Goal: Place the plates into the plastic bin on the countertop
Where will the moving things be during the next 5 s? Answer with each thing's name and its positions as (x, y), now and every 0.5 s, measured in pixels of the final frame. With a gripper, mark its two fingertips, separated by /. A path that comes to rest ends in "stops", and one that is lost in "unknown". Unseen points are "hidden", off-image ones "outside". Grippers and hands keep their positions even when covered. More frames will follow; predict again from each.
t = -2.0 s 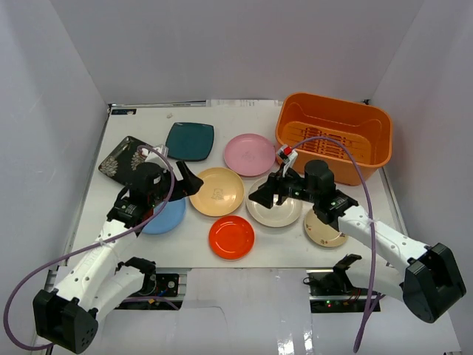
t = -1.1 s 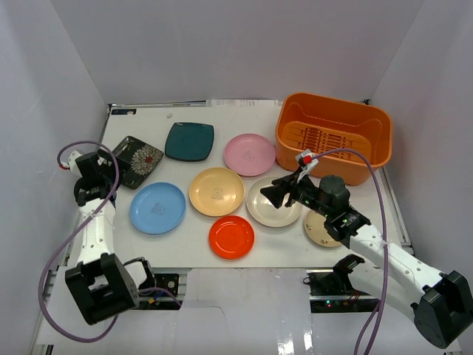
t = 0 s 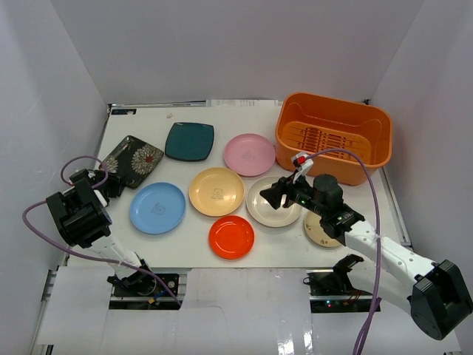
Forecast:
black floral square plate: (132, 162) (133, 160) (122, 134) (183, 145) (221, 167) (229, 175) (232, 173) (253, 151) (327, 114) (329, 134) (322, 142)
robot's left gripper: (125, 181)/(126, 174) (126, 177)/(126, 177) (119, 155)/(119, 155) (170, 158)/(170, 158) (199, 179)/(199, 179) (206, 184)/(206, 184) (208, 182)/(208, 182) (206, 172)/(215, 173) (206, 182)/(220, 187) (206, 184)/(223, 191) (203, 182)/(222, 187)
robot's right gripper: (260, 191)/(271, 185) (259, 191)/(270, 184) (250, 202)/(262, 192) (244, 168)/(261, 156) (242, 169)/(257, 161) (247, 167)/(253, 165) (248, 168)/(249, 167) (273, 144)/(274, 144) (346, 110)/(347, 110) (345, 134)/(346, 135) (331, 142)/(341, 148)

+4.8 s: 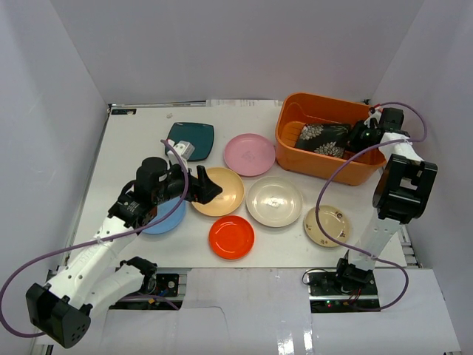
teal square plate: (190, 141) (190, 141) (190, 141) (190, 141) (190, 141) (190, 141) (191, 144) (190, 136) (197, 134) (212, 146) (264, 129)
robot's left gripper: (203, 182)/(221, 189) (204, 181)/(223, 184) (200, 169)/(220, 166) (164, 161)/(177, 148) (158, 162)/(165, 149) (167, 154)/(170, 146) (174, 148)/(174, 148) (172, 151)/(172, 151) (174, 144)/(174, 144) (185, 158)/(185, 158) (192, 168)/(195, 163)
robot's right gripper: (336, 144)/(338, 145) (329, 137)/(347, 146) (339, 122)/(360, 131) (331, 126)/(334, 127) (270, 157)/(276, 154) (245, 175)/(251, 171) (241, 176)/(246, 172) (225, 178)/(238, 172) (213, 155)/(229, 150) (222, 148)/(230, 146) (240, 143)/(241, 143)

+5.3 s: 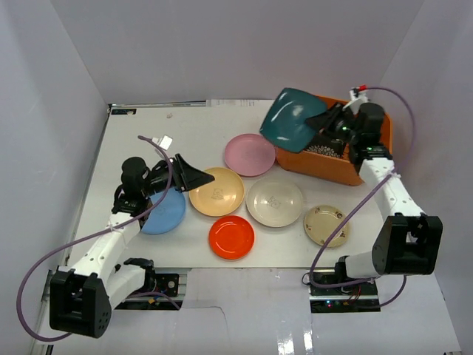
teal square plate: (293, 120) (340, 113) (332, 137) (330, 145) stops
cream round plate: (274, 201) (274, 201) (274, 201) (274, 201) (274, 201) (274, 201) (274, 201) (275, 203) (272, 195) (292, 161) (335, 121)
robot's left gripper: (207, 178)/(214, 178) (222, 201)/(232, 214) (221, 204)/(233, 217) (220, 204)/(233, 217) (212, 198)/(229, 208) (194, 186)/(215, 191) (188, 190)/(210, 190) (189, 209)/(209, 202) (189, 209)/(207, 202) stops
robot's right gripper: (305, 120)/(307, 121) (354, 113)/(355, 115) (344, 134)/(346, 136) (339, 137)/(353, 149) (339, 122)/(362, 130) (281, 128)/(289, 127) (260, 212)/(272, 204) (260, 226)/(268, 220) (262, 226)/(262, 226) (249, 152)/(249, 152) (311, 124)/(311, 124)

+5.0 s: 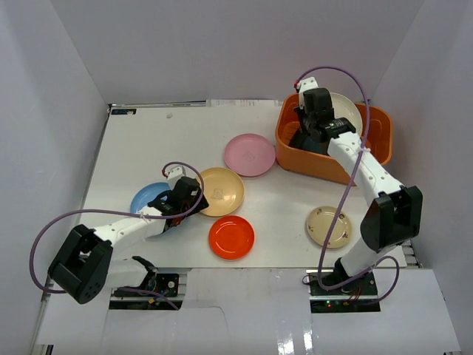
cream round plate: (335, 119) (334, 138) (330, 141) (330, 141) (330, 141) (330, 141) (330, 141) hidden hidden hidden hidden
yellow round plate: (217, 192) (220, 192) (224, 186) (224, 177) (247, 156) (301, 123) (330, 133) (330, 140) stops
pink round plate: (250, 155) (250, 154) (250, 153) (250, 153) (250, 153) (250, 153) (250, 153) (250, 153) (250, 153) (246, 152) (237, 133)
robot's left gripper: (190, 206)/(205, 200) (197, 204)/(200, 203) (197, 194)/(197, 194) (198, 183)/(198, 183) (192, 181)/(211, 177) (180, 186)/(201, 192) (178, 190)/(200, 195) (173, 188)/(196, 192) (162, 186)/(186, 186) stops
robot's right gripper: (309, 123)/(309, 123) (311, 131)/(317, 130) (286, 132)/(306, 128) (243, 162)/(258, 152) (252, 156)/(252, 156) (353, 117)/(353, 118) (351, 135)/(362, 142) (295, 118)/(303, 118) (228, 168)/(238, 159) (230, 170)/(230, 170) (215, 132)/(215, 132)

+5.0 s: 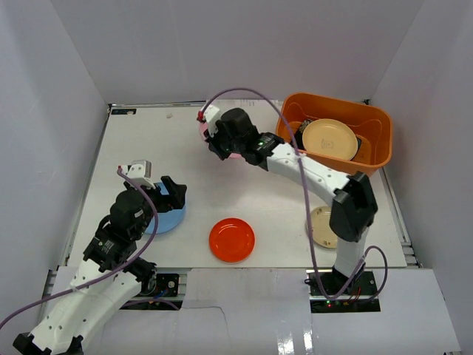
pink round plate: (228, 135) (329, 116) (332, 139) stops
blue round plate: (157, 208) (157, 208) (157, 208) (157, 208) (159, 208) (171, 203) (202, 181) (209, 183) (211, 182) (222, 163) (257, 127)
robot's left gripper: (160, 186)/(184, 185) (161, 186)/(185, 186) (162, 186)/(185, 186) (156, 184)/(180, 183) (152, 180)/(176, 179) (154, 180)/(177, 180) (155, 181)/(178, 181) (155, 181)/(179, 181) (157, 180)/(180, 181) (157, 180)/(181, 181) (175, 183)/(197, 187)
robot's right gripper: (211, 146)/(211, 146) (301, 118)/(301, 118) (304, 134)/(321, 131) (206, 169)/(220, 161) (180, 201)/(183, 199) (189, 176)/(189, 176) (211, 170)/(211, 170) (219, 182)/(227, 179) (229, 175)/(242, 172) (231, 176)/(231, 176) (296, 116)/(296, 116)

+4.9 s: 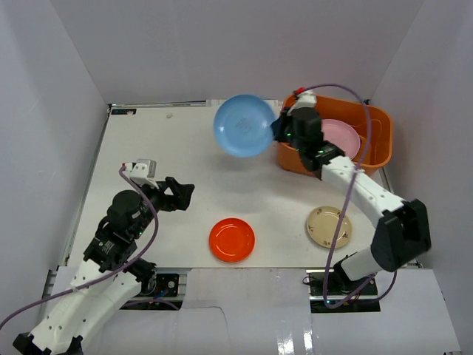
blue round plate: (245, 126) (327, 131) (332, 138) stops
small beige patterned plate: (329, 227) (329, 227) (329, 227) (329, 227) (329, 227) (329, 227) (302, 225) (291, 227) (287, 209) (290, 166) (329, 128)
small red-orange plate: (232, 240) (232, 240) (232, 240) (232, 240) (232, 240) (232, 240) (230, 239) (227, 232) (224, 225) (223, 221) (233, 207)
robot's left gripper: (170, 182)/(193, 184) (196, 203)/(215, 206) (196, 223)/(216, 220) (198, 240)/(216, 237) (202, 239)/(218, 236) (207, 238)/(218, 236) (207, 236)/(211, 236) (206, 231)/(206, 230) (203, 222)/(203, 222) (202, 218)/(203, 218) (211, 206)/(211, 206)
robot's right gripper: (273, 125)/(273, 125) (356, 138)/(356, 138) (343, 131)/(363, 142) (329, 194)/(337, 200) (342, 211)/(357, 227) (340, 210)/(353, 227) (317, 211)/(323, 217) (308, 219)/(313, 222) (302, 227)/(302, 227) (308, 177)/(308, 177) (348, 131)/(348, 131)

